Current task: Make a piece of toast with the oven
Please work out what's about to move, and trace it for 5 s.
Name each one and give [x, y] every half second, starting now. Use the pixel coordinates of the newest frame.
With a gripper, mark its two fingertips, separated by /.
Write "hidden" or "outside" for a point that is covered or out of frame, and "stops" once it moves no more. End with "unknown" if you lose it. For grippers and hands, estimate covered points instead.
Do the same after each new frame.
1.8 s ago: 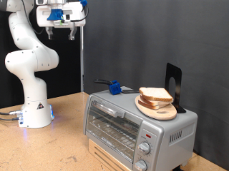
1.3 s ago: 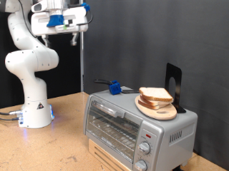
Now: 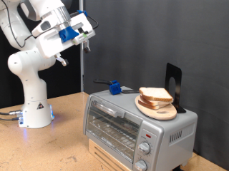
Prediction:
glass toaster oven door: [112, 130] [112, 130] [112, 130] [112, 130] [112, 130] [112, 130] [112, 130] [106, 134] [100, 143] [94, 153] [88, 161]
gripper: [68, 64]/[86, 54] [68, 62]/[85, 47] [71, 73]/[86, 58] [71, 84]/[89, 69] [74, 91]/[91, 76] [82, 106]/[100, 92] [84, 113]/[101, 101] [72, 118]/[90, 106] [48, 130]/[71, 121] [32, 147]/[56, 141] [32, 166]/[57, 161]

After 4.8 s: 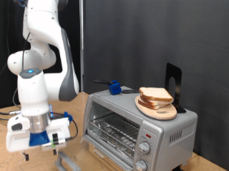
gripper: [29, 159]/[54, 154] outside/[62, 166] [50, 158]/[71, 144] [58, 147]/[76, 131] [70, 121]/[83, 101] [74, 108]/[87, 87] [94, 83]/[99, 62] [94, 75]/[99, 59] [101, 66]/[99, 52] [108, 56]/[102, 47] [110, 45]/[105, 38]

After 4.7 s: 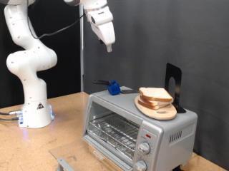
gripper: [109, 51]/[103, 44] [110, 46]/[104, 40] [112, 60]/[106, 55] [113, 72]/[108, 65] [113, 82]/[108, 75] [114, 88]/[109, 82] [118, 89]/[111, 83] [117, 90]/[110, 84] [117, 90]/[111, 84] stops

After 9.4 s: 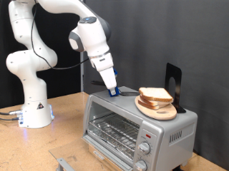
spatula with blue grip block: [115, 89] [115, 89] [114, 89] [114, 88] [117, 81] [117, 73] [107, 72] [99, 72] [92, 75] [85, 78] [86, 80]
gripper: [113, 93]/[109, 86] [114, 93]/[110, 86] [114, 93]/[111, 86] [114, 91]/[112, 87] [116, 85]/[114, 80] [115, 77]/[113, 72] [111, 73]/[112, 69] [87, 75]/[90, 69] [80, 76]/[83, 71] [73, 78]/[78, 73] [78, 86]/[83, 81]

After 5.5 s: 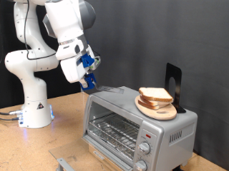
spatula with blue grip block: [94, 83] [95, 83] [100, 85] [104, 87] [108, 88] [111, 88] [111, 86] [109, 82] [108, 83] [108, 85] [109, 86]
gripper: [87, 86]/[90, 81] [88, 87]/[91, 81] [93, 86]/[97, 81] [97, 90]/[101, 85] [102, 92]/[105, 86] [105, 91]/[108, 86] [105, 89]/[108, 84] [103, 85]/[106, 80] [102, 86]/[104, 81] [102, 88]/[106, 84] [102, 89]/[105, 85]

